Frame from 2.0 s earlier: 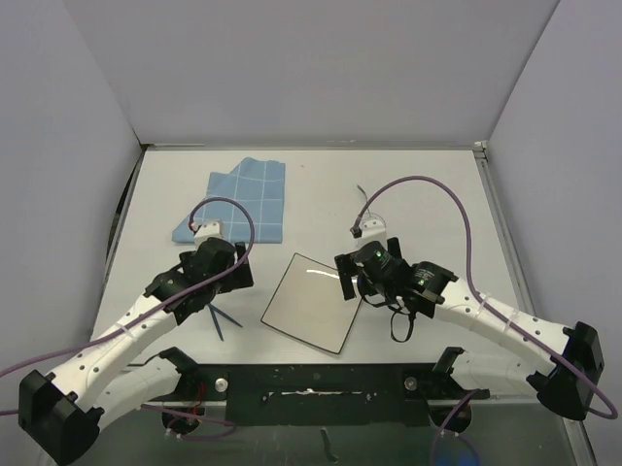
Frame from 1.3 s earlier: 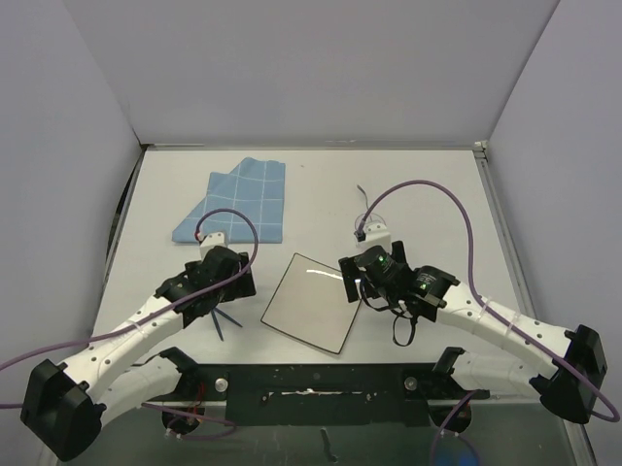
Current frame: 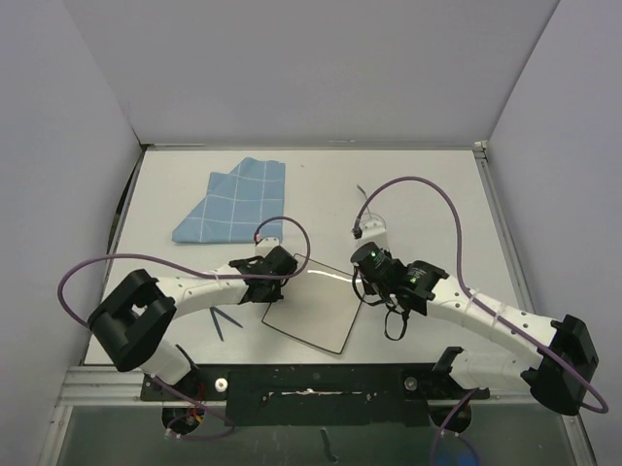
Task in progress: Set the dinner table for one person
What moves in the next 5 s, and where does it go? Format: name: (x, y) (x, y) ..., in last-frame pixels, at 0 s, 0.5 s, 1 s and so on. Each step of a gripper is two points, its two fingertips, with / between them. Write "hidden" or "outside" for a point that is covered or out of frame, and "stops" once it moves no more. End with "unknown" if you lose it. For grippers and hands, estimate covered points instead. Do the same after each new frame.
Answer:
square white plate: (315, 302) (374, 311) (382, 313) (382, 313) (382, 313) (382, 313) (385, 308) (402, 285) stops
robot's left gripper: (270, 295)/(272, 295) (332, 287)/(333, 287) (344, 283)/(346, 283) (300, 266)/(302, 266) (269, 267)/(271, 267) (263, 265)/(265, 265) (257, 265)/(259, 264) (250, 264)/(252, 264) (247, 263)/(249, 262) stops
robot's right gripper: (369, 275)/(372, 275) (377, 270)/(380, 269) (386, 266)/(389, 266) (362, 282)/(365, 281) (329, 336)/(332, 334) (335, 347)/(337, 346) (342, 340)/(345, 339) (373, 315)/(376, 315) (392, 298)/(395, 298) (367, 294)/(369, 294) (343, 296)/(346, 295)

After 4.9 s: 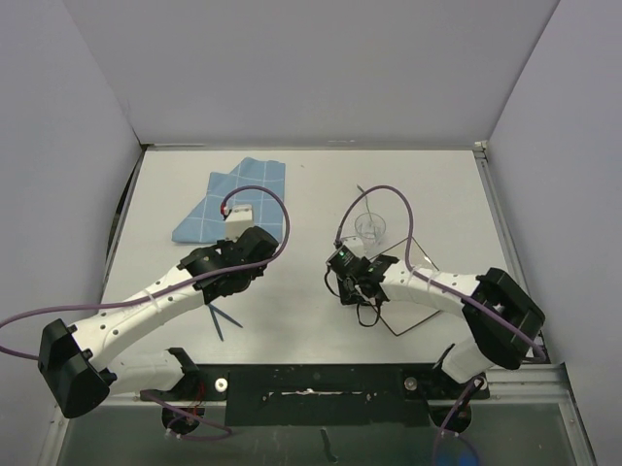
square white plate: (404, 284) (404, 284) (411, 279) (427, 278) stops
clear drinking glass: (369, 230) (369, 230) (369, 229) (368, 226) (367, 225) (371, 214) hidden hidden hidden (399, 215) (402, 215)
metal fork: (367, 211) (367, 211) (367, 211) (367, 209) (367, 209) (367, 204) hidden hidden hidden (380, 200) (382, 200)
robot's left gripper: (245, 262)/(247, 262) (243, 262)/(245, 261) (244, 260)/(246, 260) (248, 259)/(249, 259) (244, 256)/(246, 256) (236, 252)/(238, 251) (231, 250)/(233, 250) (230, 250)/(232, 249) (233, 249)/(235, 249) stops
robot's right gripper: (346, 298)/(349, 297) (343, 290)/(346, 290) (355, 277)/(358, 277) (382, 270)/(385, 270) (375, 273)/(377, 273) (340, 255)/(342, 255) (325, 239)/(328, 240) (329, 228)/(331, 228) (338, 223)/(340, 223) (357, 218)/(359, 219) (363, 214)/(365, 215)

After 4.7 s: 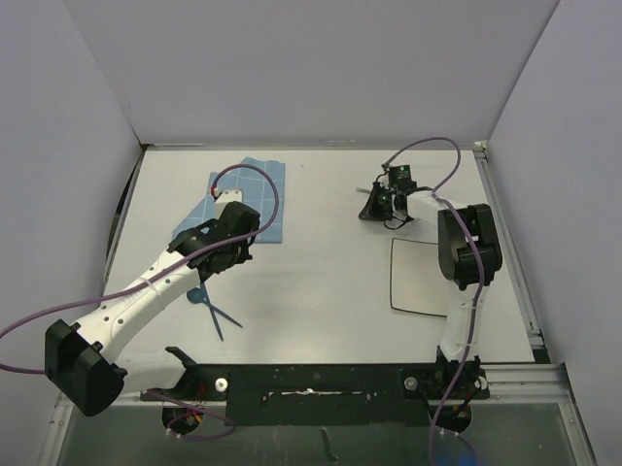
metal fork: (380, 200) (384, 199) (387, 199) (391, 197) (395, 195) stops
robot's left gripper: (235, 250)/(237, 250) (234, 247)/(236, 247) (233, 244)/(235, 244) (238, 240)/(240, 240) (238, 237)/(240, 237) (227, 221)/(229, 221) (211, 223)/(245, 220) (201, 216)/(235, 209) (193, 215)/(224, 205) (180, 240)/(208, 224) (171, 251)/(194, 231)
robot's right gripper: (362, 217)/(364, 218) (359, 205)/(361, 205) (358, 194)/(360, 195) (385, 192)/(387, 193) (391, 198)/(393, 199) (356, 181)/(358, 181) (295, 220)/(316, 216) (281, 245)/(299, 240) (277, 251)/(294, 247) (275, 243)/(291, 240) (278, 241)/(293, 239)

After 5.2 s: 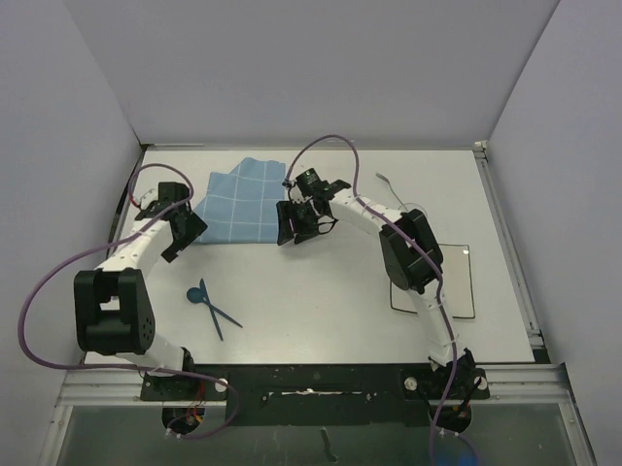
blue checked cloth: (241, 206) (241, 206) (241, 206) (241, 206) (241, 206) (241, 206) (242, 205) (244, 203) (243, 209) (241, 225) (251, 239)
robot's left gripper: (176, 254)/(197, 235) (172, 255)/(188, 235) (179, 248)/(187, 237) (183, 241)/(183, 239) (183, 241)/(184, 239) (183, 241)/(184, 239) (183, 237)/(184, 236) (184, 213)/(185, 211) (187, 209)/(189, 207) (170, 202)/(172, 201) (177, 210)/(178, 209)
robot's right gripper: (280, 243)/(295, 241) (285, 235)/(300, 234) (285, 235)/(300, 234) (285, 237)/(299, 237) (273, 238)/(286, 238) (268, 240)/(276, 240) (272, 241)/(274, 241) (281, 230)/(283, 230) (294, 202)/(297, 202) (301, 196)/(304, 195) (320, 199)/(323, 198)

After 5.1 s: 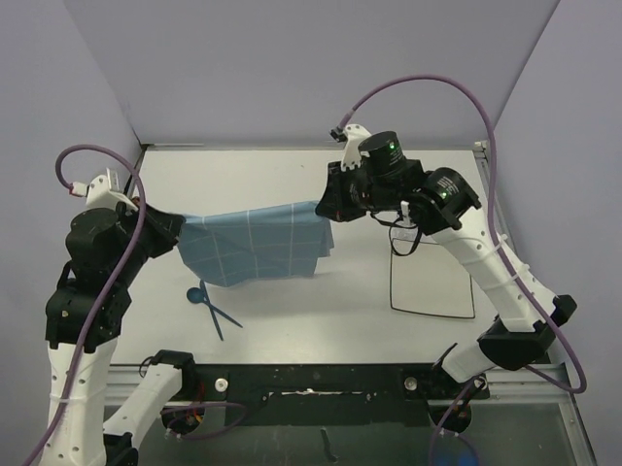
blue checked cloth: (255, 243) (260, 250) (260, 265) (271, 270) (283, 255) (278, 209) (380, 229) (388, 235) (331, 247) (312, 265) (318, 258)
robot's left gripper: (179, 216)/(180, 215) (181, 221)/(183, 220) (180, 233)/(182, 232) (206, 239)/(207, 238) (233, 221)/(234, 220) (217, 184)/(219, 183) (176, 208)/(178, 207) (180, 223)/(182, 222) (197, 226)/(199, 225) (198, 245)/(230, 231) (218, 249)/(235, 240)
robot's right gripper: (319, 209)/(322, 208) (318, 219)/(321, 218) (327, 237)/(330, 236) (334, 229)/(338, 229) (342, 211)/(344, 211) (345, 174)/(348, 174) (397, 190)/(401, 190) (382, 193)/(385, 193) (322, 206)/(325, 205) (306, 214)/(309, 213) (309, 216)/(312, 215)

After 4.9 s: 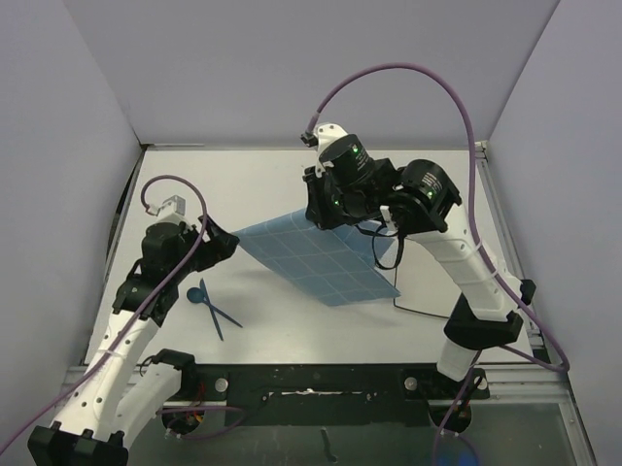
blue checked cloth: (319, 256) (316, 265) (318, 263) (319, 265) (321, 267) (323, 269) (296, 260) (277, 248) (261, 234) (258, 251) (255, 268)
robot's left gripper: (213, 248)/(237, 237) (202, 234)/(216, 219) (204, 245)/(217, 226) (236, 248)/(242, 227) (240, 235)/(244, 218) (248, 242)/(250, 233) (234, 230)/(235, 228) (203, 214)/(204, 212) (189, 192)/(190, 190) (189, 198)/(191, 197) (178, 220)/(180, 218)
robot's right gripper: (307, 215)/(310, 214) (310, 220)/(314, 219) (316, 217)/(320, 216) (317, 216)/(321, 214) (316, 220)/(320, 219) (312, 220)/(315, 219) (314, 219)/(317, 217) (318, 240)/(321, 239) (305, 213)/(309, 212) (309, 220)/(313, 219) (309, 243)/(312, 242)

